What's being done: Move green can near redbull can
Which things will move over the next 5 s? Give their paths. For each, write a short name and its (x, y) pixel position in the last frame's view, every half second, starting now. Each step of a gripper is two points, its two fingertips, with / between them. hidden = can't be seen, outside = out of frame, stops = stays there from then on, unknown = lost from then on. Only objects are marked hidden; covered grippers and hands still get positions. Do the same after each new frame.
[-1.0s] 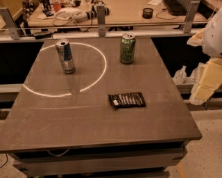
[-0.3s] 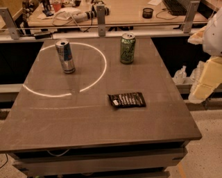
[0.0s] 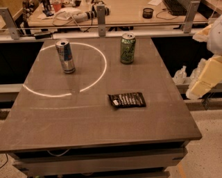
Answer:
robot gripper: (189, 95)/(194, 38) (187, 94)/(206, 45) (183, 86)/(212, 44) (174, 77)/(207, 41) (172, 72)/(201, 41) (168, 70)/(196, 42) (163, 67)/(192, 42) (154, 65)/(181, 42) (144, 63)/(171, 43) (136, 61)/(160, 42) (129, 60)/(150, 41)

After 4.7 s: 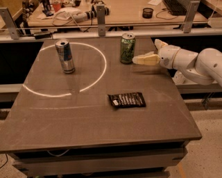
green soda can: (128, 49) (128, 49) (128, 49) (128, 49) (126, 50) (123, 51) (118, 50) (109, 52) (100, 54) (93, 55) (88, 56)
robot gripper: (134, 60)/(156, 41) (127, 60)/(147, 41) (123, 61)/(140, 41) (120, 61)/(134, 42) (118, 58)/(128, 44) (116, 55)/(123, 45) (112, 53)/(118, 43) (103, 55)/(109, 45) (95, 57)/(101, 46) (87, 58)/(93, 47) (83, 59)/(88, 47)

